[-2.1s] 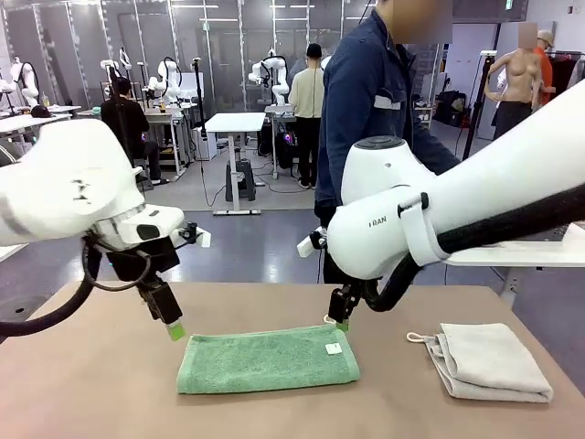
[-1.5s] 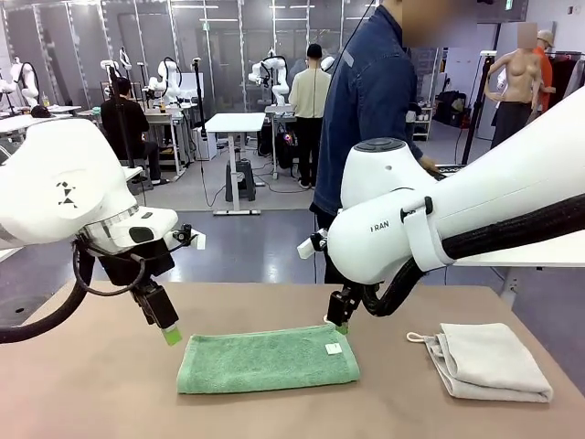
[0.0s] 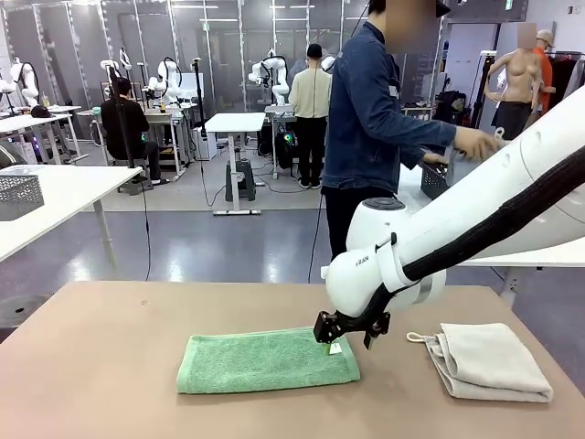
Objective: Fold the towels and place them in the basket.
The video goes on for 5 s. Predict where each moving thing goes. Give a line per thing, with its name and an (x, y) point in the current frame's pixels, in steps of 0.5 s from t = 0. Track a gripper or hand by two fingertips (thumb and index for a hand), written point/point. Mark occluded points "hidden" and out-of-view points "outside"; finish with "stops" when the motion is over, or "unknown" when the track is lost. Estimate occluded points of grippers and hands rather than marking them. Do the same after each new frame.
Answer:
green towel: (269, 360) (269, 360) (269, 360) (269, 360) (272, 360) (294, 359) (329, 357) (336, 358) (323, 364) stops
hand on the left: (494, 143)/(499, 149) (484, 134)/(486, 141) (466, 159)/(471, 168) outside outside (395, 206)/(395, 212) (297, 267)/(288, 267) outside outside outside outside
robot's right gripper: (366, 348)/(327, 352) (363, 349)/(323, 351) (361, 355)/(321, 357) (344, 360)/(329, 360) (335, 360)/(331, 359) (338, 355)/(333, 355) (382, 321)/(377, 323) (366, 306)/(361, 309) (328, 334)/(323, 336) (320, 334)/(293, 345) (319, 333)/(281, 345)

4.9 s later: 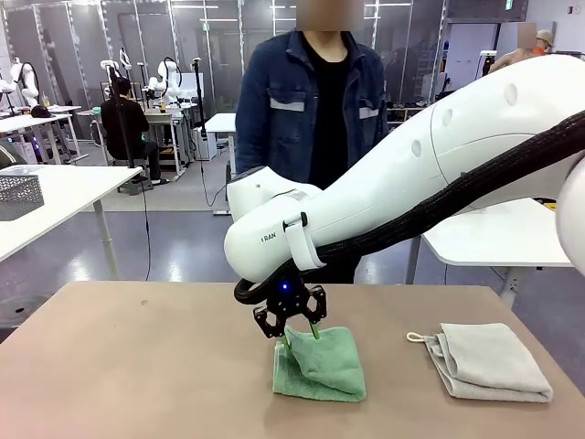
green towel: (319, 365) (319, 365) (319, 365) (319, 365) (319, 365) (319, 365) (319, 365) (319, 365) (319, 365) (316, 365) (301, 364)
hand on the left: outside (220, 252)/(218, 259) outside outside outside (278, 255)/(274, 262) (274, 255)/(270, 262) (269, 255)/(266, 262) stops
hand on the right: outside outside outside (364, 258)/(365, 265) (384, 258)/(385, 267) (378, 260)/(378, 268) (373, 260)/(373, 268) (367, 260)/(368, 269) stops
robot's right gripper: (319, 334)/(283, 346) (319, 329)/(276, 338) (318, 332)/(276, 342) (317, 330)/(275, 339) (317, 330)/(275, 339) (341, 318)/(294, 318) (387, 335)/(348, 318) (376, 357)/(345, 334) (365, 371)/(337, 347) (340, 362)/(333, 356) (329, 359)/(329, 358)

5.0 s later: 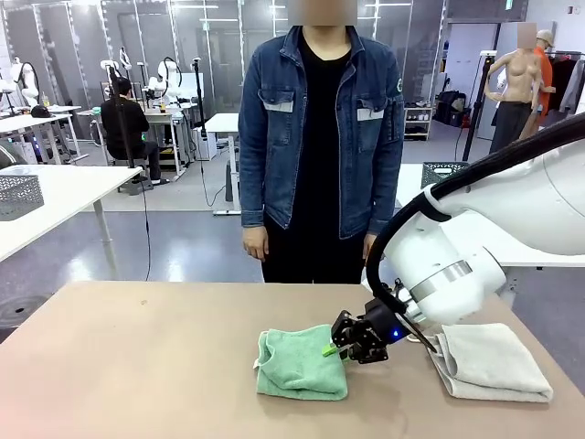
green towel: (301, 364) (297, 363) (297, 363) (334, 345) (371, 327) (412, 328) (453, 329) (470, 338) (481, 349) (485, 353) (485, 353)
hand on the left: (268, 253)/(264, 261) (268, 253)/(264, 261) (268, 253)/(264, 261) (267, 253)/(264, 261) (267, 253)/(263, 261) (267, 254)/(263, 262) (267, 255)/(263, 263) (263, 257)/(260, 265) (259, 258)/(256, 266) (248, 262)/(246, 270) (238, 268)/(234, 276)
hand on the right: (364, 258)/(366, 266) (365, 257)/(367, 265) (365, 257)/(367, 265) (363, 257)/(365, 265) (361, 258)/(363, 264) (361, 258)/(363, 265) (361, 258)/(363, 265) (357, 257)/(360, 264) (353, 256)/(355, 262) (343, 252)/(346, 258) (342, 250)/(345, 257)
robot's right gripper: (329, 359)/(329, 358) (324, 357)/(323, 355) (325, 357)/(323, 355) (327, 337)/(325, 336) (376, 300)/(374, 299) (432, 283)/(430, 282) (468, 299)/(467, 299) (506, 315)/(498, 314) (540, 329)/(507, 329) (543, 322)/(503, 321) (544, 323)/(503, 322)

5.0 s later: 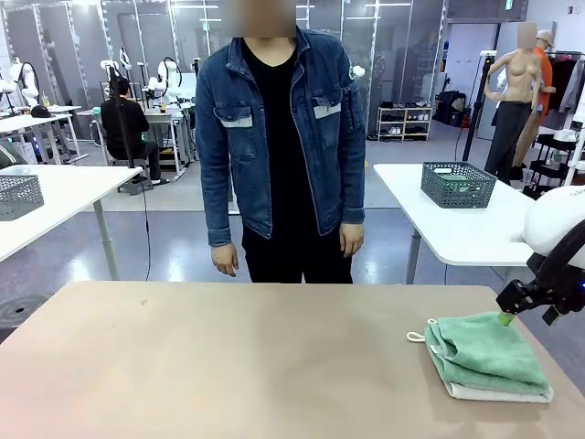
green towel: (485, 353) (485, 353) (485, 353) (486, 353) (485, 334) (477, 237) (469, 178) (461, 177) stops
off-white towel: (488, 363) (488, 363) (488, 363) (488, 363) (486, 343) (478, 245) (473, 187) hidden hidden hidden hidden
hand on the left: (238, 268)/(234, 276) (264, 263)/(261, 273) (292, 269)/(290, 277) (292, 262)/(288, 270) (283, 258)/(279, 267) (272, 278)/(267, 287) (287, 281)/(280, 288) (339, 255)/(330, 259) (365, 247)/(357, 252) (375, 250)/(368, 258) (385, 253)/(379, 264)
hand on the right: (342, 250)/(345, 257) (367, 272)/(368, 280) (396, 280)/(399, 287) (451, 316)/(473, 324) (497, 329)/(535, 338) (484, 224)/(503, 228) (469, 164)/(479, 165) (455, 170)/(464, 172) outside outside outside
robot's right gripper: (544, 323)/(503, 322) (544, 323)/(503, 322) (553, 301)/(513, 303) outside/(583, 214) outside outside outside outside stops

